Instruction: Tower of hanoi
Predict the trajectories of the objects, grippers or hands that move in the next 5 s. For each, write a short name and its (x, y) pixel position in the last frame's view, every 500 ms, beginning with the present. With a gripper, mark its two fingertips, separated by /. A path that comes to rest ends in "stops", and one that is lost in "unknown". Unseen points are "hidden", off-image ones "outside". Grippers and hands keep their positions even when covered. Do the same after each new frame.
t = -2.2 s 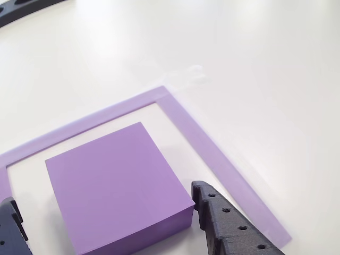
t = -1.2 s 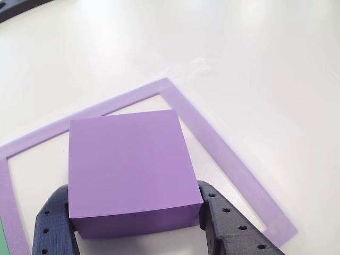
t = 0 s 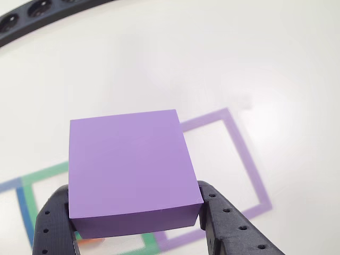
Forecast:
large purple block: (133, 175) (133, 175) (133, 175) (133, 175) (133, 175) (133, 175) (133, 175) (129, 181) (130, 227) (116, 234) (87, 199)
small blue cube: hidden hidden (243, 158) (279, 179) (333, 208) hidden hidden hidden hidden hidden hidden
green block: hidden hidden (241, 165) (274, 189) (326, 221) hidden hidden hidden hidden hidden hidden
black robot gripper: (68, 186)/(200, 183) (68, 186)/(200, 183) (68, 186)/(200, 183) (68, 186)/(200, 183) (68, 186)/(200, 183) (68, 186)/(200, 183) (68, 186)/(200, 183) (50, 189)/(197, 183) (47, 189)/(195, 183) (62, 187)/(195, 183) (77, 186)/(195, 183)

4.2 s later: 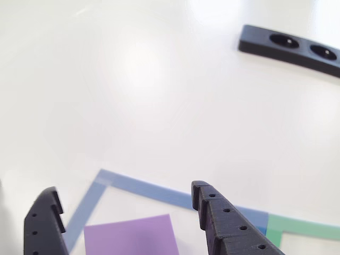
large purple block: (133, 254) (104, 220) (76, 185) (47, 150) (28, 173) (8, 196) (0, 205) (1, 206) (2, 206) (3, 207) (20, 218)
small blue cube: hidden hidden hidden (149, 144) (136, 172) (123, 200) (128, 207) (144, 201) (160, 195) (165, 191) (166, 191)
green block: hidden hidden hidden (154, 149) (144, 184) (134, 218) (139, 228) (154, 223) (168, 218) (171, 221) (185, 246)
black robot gripper: (53, 188)/(195, 183) (68, 186)/(195, 183) (83, 185)/(195, 183) (98, 183)/(195, 183) (62, 189)/(195, 183) (25, 196)/(195, 183) (30, 195)/(195, 183) (63, 189)/(195, 183) (96, 184)/(195, 183) (133, 183)/(197, 183) (134, 183)/(198, 183)

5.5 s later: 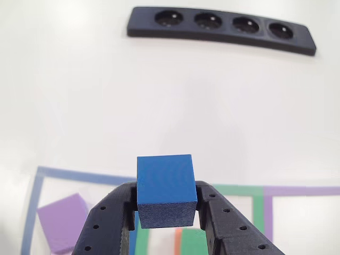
large purple block: (67, 224) (103, 157) (134, 137) (151, 186) (164, 218) (170, 224) (171, 221) (169, 213) (156, 219) (141, 230) (122, 203)
small blue cube: (166, 191) (166, 191) (166, 191) (166, 191) (166, 191) (166, 191) (166, 191) (165, 190) (150, 203) (132, 219) (113, 196)
green block: (199, 249) (213, 178) (248, 171) (304, 222) (338, 252) hidden hidden hidden hidden (308, 254) (274, 217)
black robot gripper: (134, 183)/(198, 183) (134, 183)/(198, 183) (134, 183)/(198, 183) (134, 183)/(198, 183) (134, 183)/(198, 183) (134, 183)/(198, 183) (134, 183)/(198, 183) (114, 183)/(196, 183) (129, 184)/(196, 183) (155, 184)/(196, 183) (164, 185)/(195, 183)

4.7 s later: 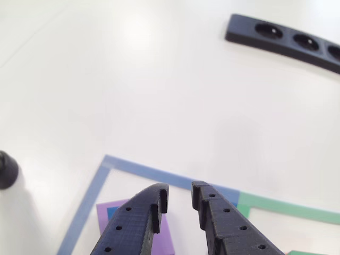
large purple block: (135, 234) (113, 181) (92, 129) (58, 143) (22, 175) (0, 197) hidden hidden (0, 204) (0, 210) (7, 227)
small blue cube: (125, 226) (105, 176) (84, 127) hidden hidden hidden hidden hidden hidden hidden hidden
green block: (308, 254) (252, 192) (196, 129) (169, 141) (149, 173) (136, 190) (132, 202) (141, 206) (153, 200) stops
black robot gripper: (166, 185)/(195, 183) (163, 185)/(195, 183) (160, 184)/(195, 183) (113, 188)/(195, 183) (55, 193)/(195, 183) (19, 196)/(195, 183) (19, 196)/(195, 183) (36, 193)/(195, 183) (69, 187)/(196, 183) (114, 183)/(197, 183) (114, 183)/(197, 183)

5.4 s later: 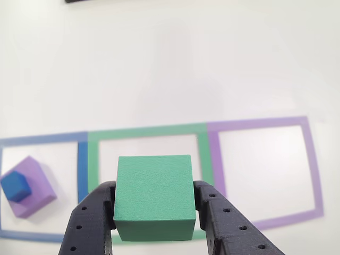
large purple block: (29, 187) (19, 168) hidden hidden hidden hidden hidden hidden hidden hidden (49, 100)
small blue cube: (16, 186) (8, 167) hidden hidden hidden hidden hidden hidden hidden hidden (39, 97)
green block: (155, 198) (155, 198) (155, 198) (155, 198) (155, 198) (155, 198) (153, 198) (148, 198) (143, 217) (189, 154) (265, 111)
black robot gripper: (114, 183)/(197, 183) (114, 183)/(197, 183) (114, 183)/(197, 183) (114, 183)/(197, 183) (114, 183)/(197, 183) (114, 183)/(197, 183) (111, 183)/(196, 183) (95, 184)/(196, 183) (74, 185)/(195, 183) (145, 184)/(195, 183) (165, 185)/(195, 183)

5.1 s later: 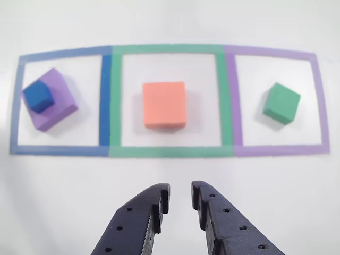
large purple block: (49, 100) (112, 84) (123, 157) (125, 183) (123, 201) (131, 227) (148, 227) (160, 231) (166, 228) (170, 228) (169, 226)
small blue cube: (39, 97) (105, 79) (115, 149) (115, 170) (112, 184) (118, 209) (135, 208) (151, 211) (159, 208) (163, 207) (167, 203)
green block: (282, 104) (321, 136) hidden hidden hidden hidden hidden hidden hidden hidden hidden
black robot gripper: (167, 185)/(195, 183) (159, 184)/(195, 183) (33, 192)/(195, 183) (22, 195)/(195, 183) (21, 196)/(195, 183) (21, 196)/(195, 183) (21, 196)/(195, 183) (29, 194)/(195, 183) (67, 186)/(195, 183) (122, 183)/(195, 183) (135, 183)/(197, 183)

